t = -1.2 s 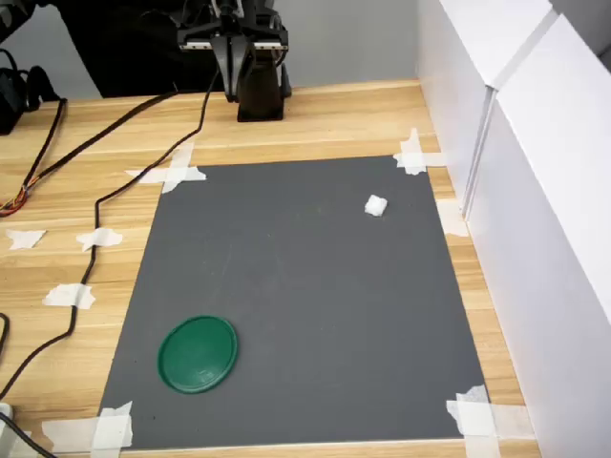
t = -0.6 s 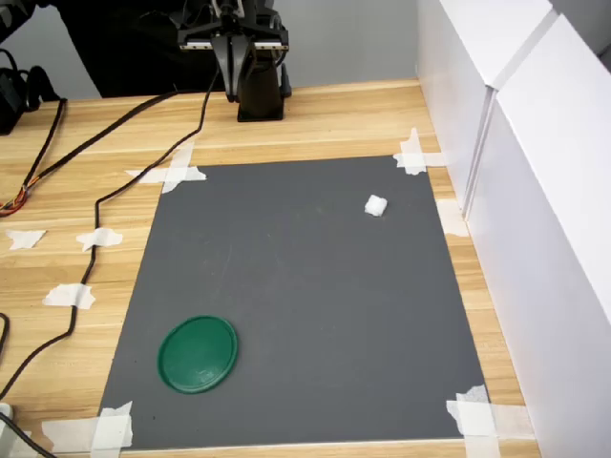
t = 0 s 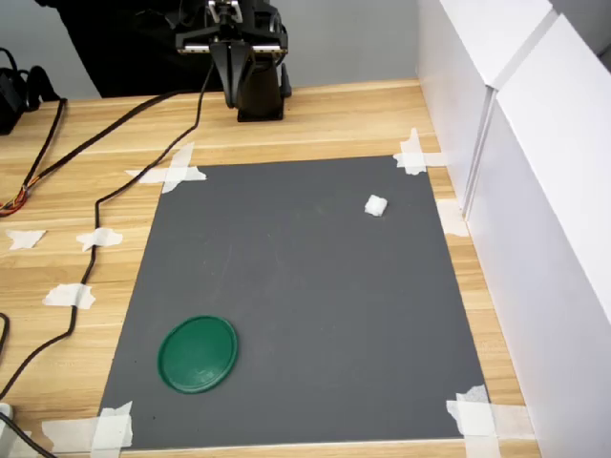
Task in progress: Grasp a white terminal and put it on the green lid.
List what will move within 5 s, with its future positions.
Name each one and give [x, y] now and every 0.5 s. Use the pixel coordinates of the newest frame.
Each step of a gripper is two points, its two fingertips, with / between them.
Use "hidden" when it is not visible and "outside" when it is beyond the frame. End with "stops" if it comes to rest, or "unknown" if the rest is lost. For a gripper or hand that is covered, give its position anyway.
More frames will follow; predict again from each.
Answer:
white terminal: [376, 205] [376, 205] [376, 205] [376, 205] [376, 205] [376, 205] hidden hidden hidden [385, 200] [333, 218]
gripper: [234, 109]/[234, 109] [220, 113]/[220, 113] [225, 149]/[222, 150] [337, 134]/[305, 162] [386, 146]/[365, 183] [383, 167]/[364, 205] [380, 182]/[360, 219] [382, 188]/[363, 225] [380, 194]/[364, 223] [379, 199]/[368, 216] [352, 202]/[333, 218]

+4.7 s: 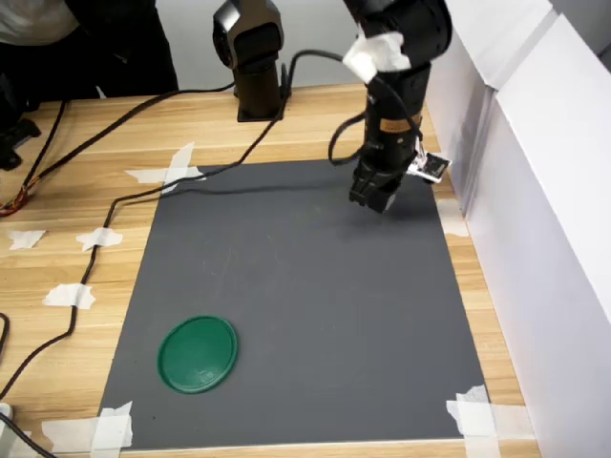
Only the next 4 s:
white terminal: [385, 200] [298, 230] [234, 275] [202, 324] [187, 351] [193, 347] stops
gripper: [387, 190]/[375, 208] [310, 224]/[286, 237] [226, 289]/[194, 298] [195, 334]/[164, 343] [205, 345]/[175, 353] [226, 337]/[169, 353] [166, 279]/[147, 282] [118, 124]/[118, 124] [191, 119]/[191, 119]

